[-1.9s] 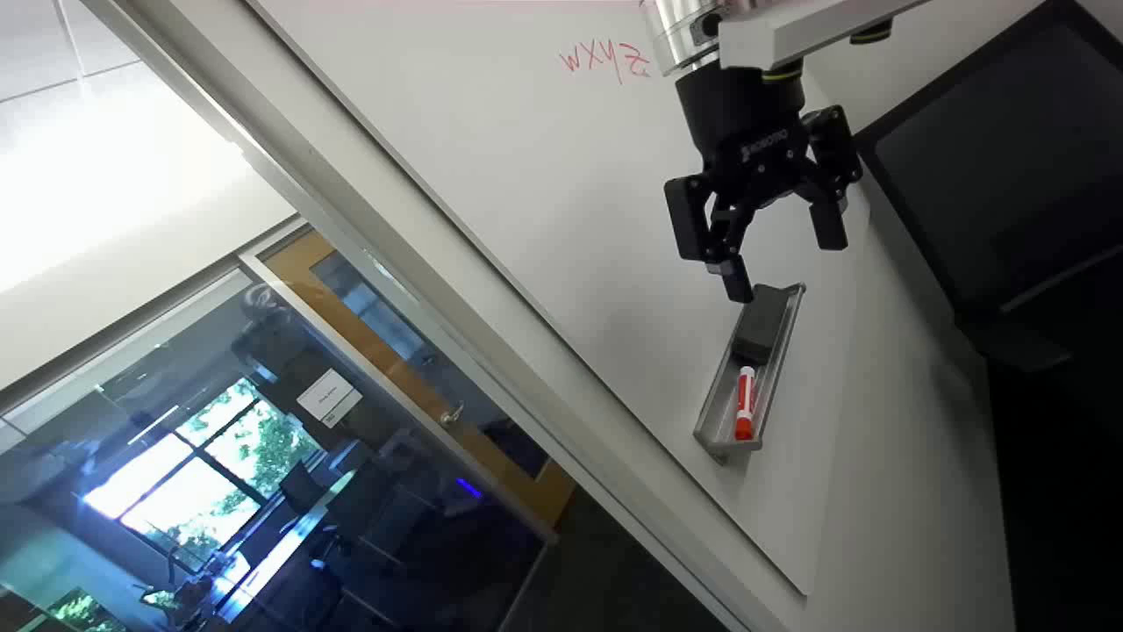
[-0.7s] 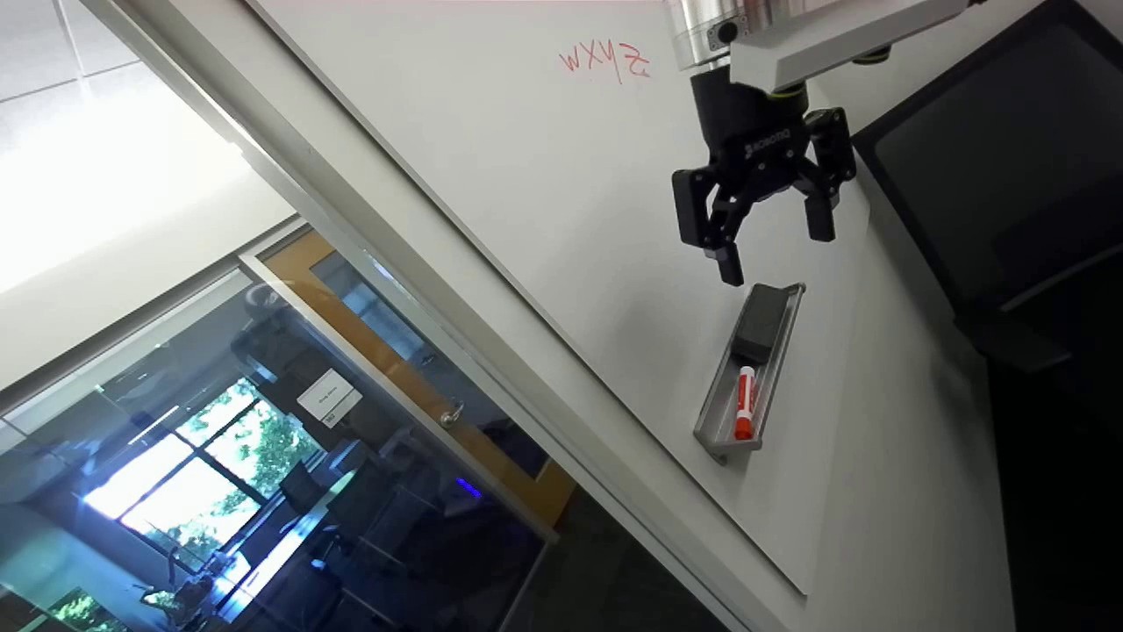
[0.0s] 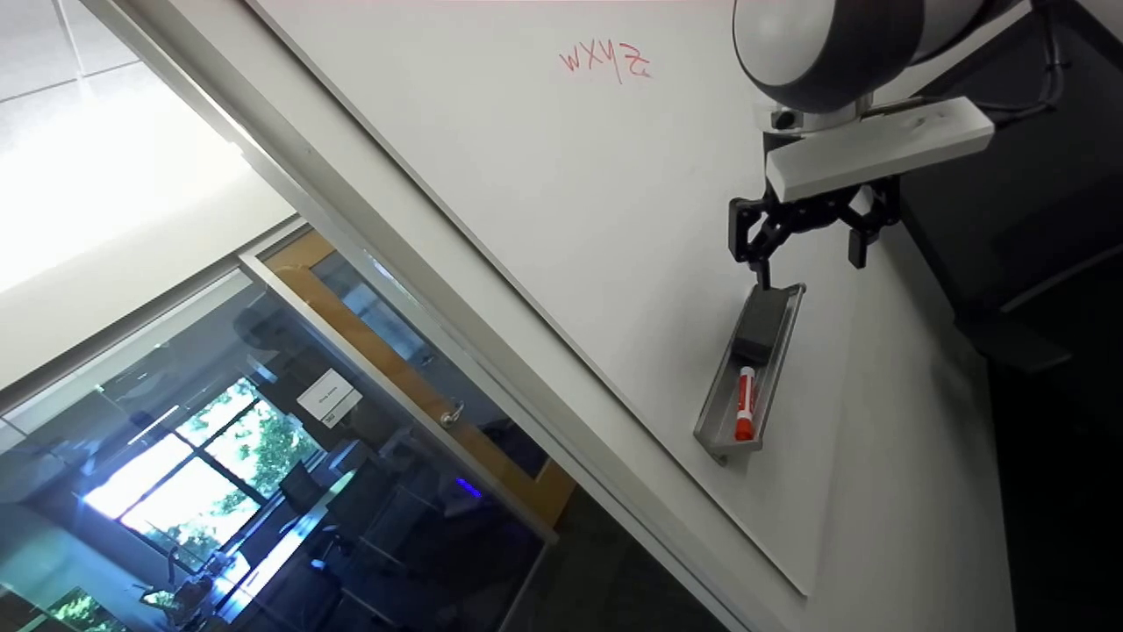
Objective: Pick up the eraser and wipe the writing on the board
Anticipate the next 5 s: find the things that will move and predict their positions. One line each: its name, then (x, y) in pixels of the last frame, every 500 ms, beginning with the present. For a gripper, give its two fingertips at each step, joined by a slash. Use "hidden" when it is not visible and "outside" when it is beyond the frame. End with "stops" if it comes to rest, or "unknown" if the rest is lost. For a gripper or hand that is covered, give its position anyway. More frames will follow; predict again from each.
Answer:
gripper: (849, 262)/(766, 283) (853, 267)/(768, 284) (854, 273)/(770, 268) (829, 273)/(753, 259) (832, 287)/(757, 272) (839, 291)/(763, 277) (820, 297)/(748, 282) (805, 305)/(739, 291) (799, 313)/(738, 300) (792, 316)/(735, 302) (786, 317)/(731, 303)

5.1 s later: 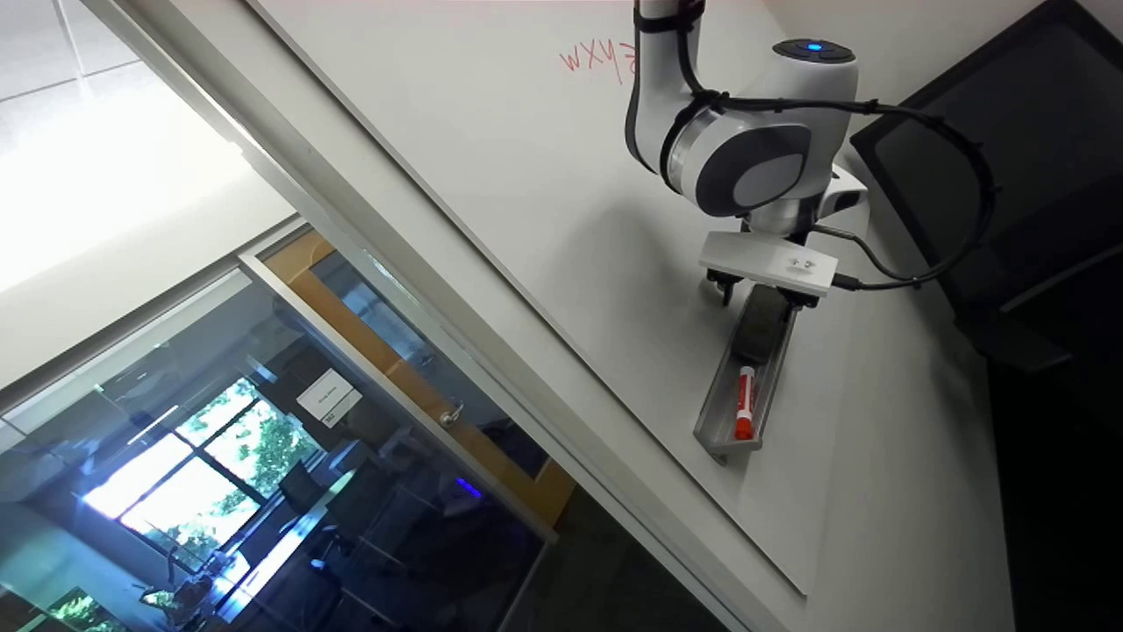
black eraser: (760, 325) (760, 325) (756, 325) (734, 243) (705, 156) (668, 91) (641, 83) (611, 76) (594, 67) (600, 55) (606, 43)
gripper: (786, 317)/(731, 304) (787, 319)/(733, 306) (780, 322)/(744, 314) (764, 269)/(729, 260) (730, 149)/(699, 134) (693, 108)/(664, 87) (681, 103)/(652, 82) (617, 91)/(589, 70) (605, 62)/(577, 40) (585, 21)/outside (616, 45)/(594, 20)

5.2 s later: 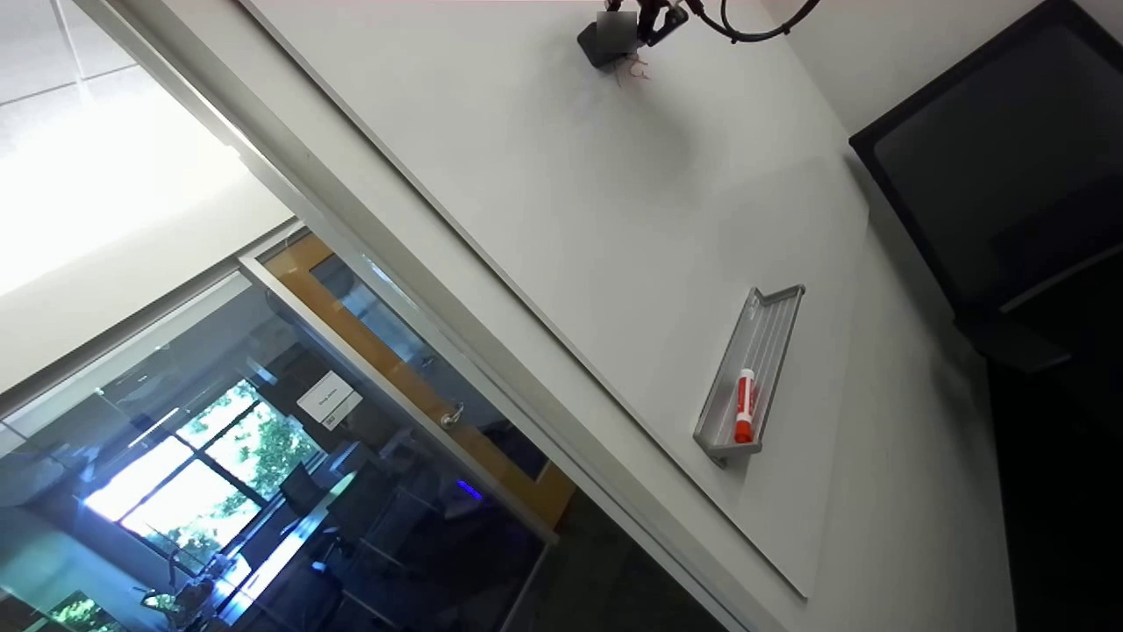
black eraser: (609, 39) (637, 76) (662, 118) (654, 99) (649, 108) (697, 164) (729, 215) (742, 243) (753, 265) (743, 284) (747, 304)
gripper: (626, 54)/(605, 29) (654, 91)/(634, 69) (680, 130)/(658, 110) (673, 115)/(651, 93) (659, 107)/(632, 88) (716, 165)/(681, 155) (759, 225)/(719, 217) (759, 232)/(718, 224) (776, 262)/(735, 257) (768, 283)/(729, 274) (770, 302)/(732, 295)

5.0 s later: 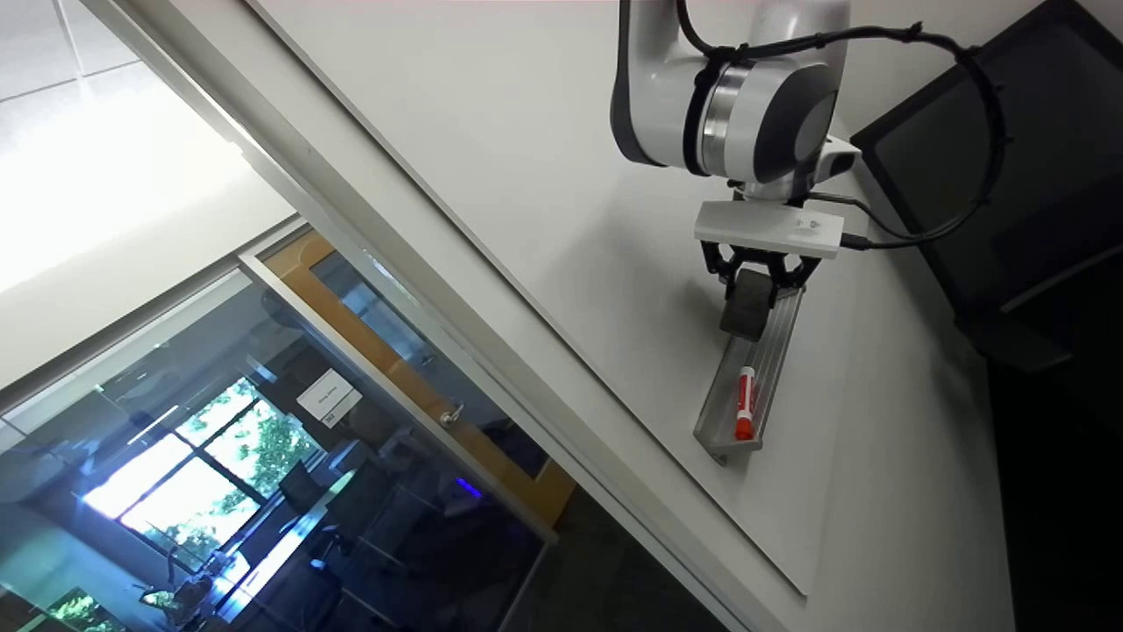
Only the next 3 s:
black eraser: (747, 304) (753, 307) (758, 310) (755, 316) (758, 325) stops
gripper: (770, 302)/(732, 295) (775, 305)/(737, 299) (780, 308)/(743, 301) (781, 316)/(744, 309) (785, 320)/(739, 312) (796, 303)/(731, 295) (860, 271)/(785, 278)

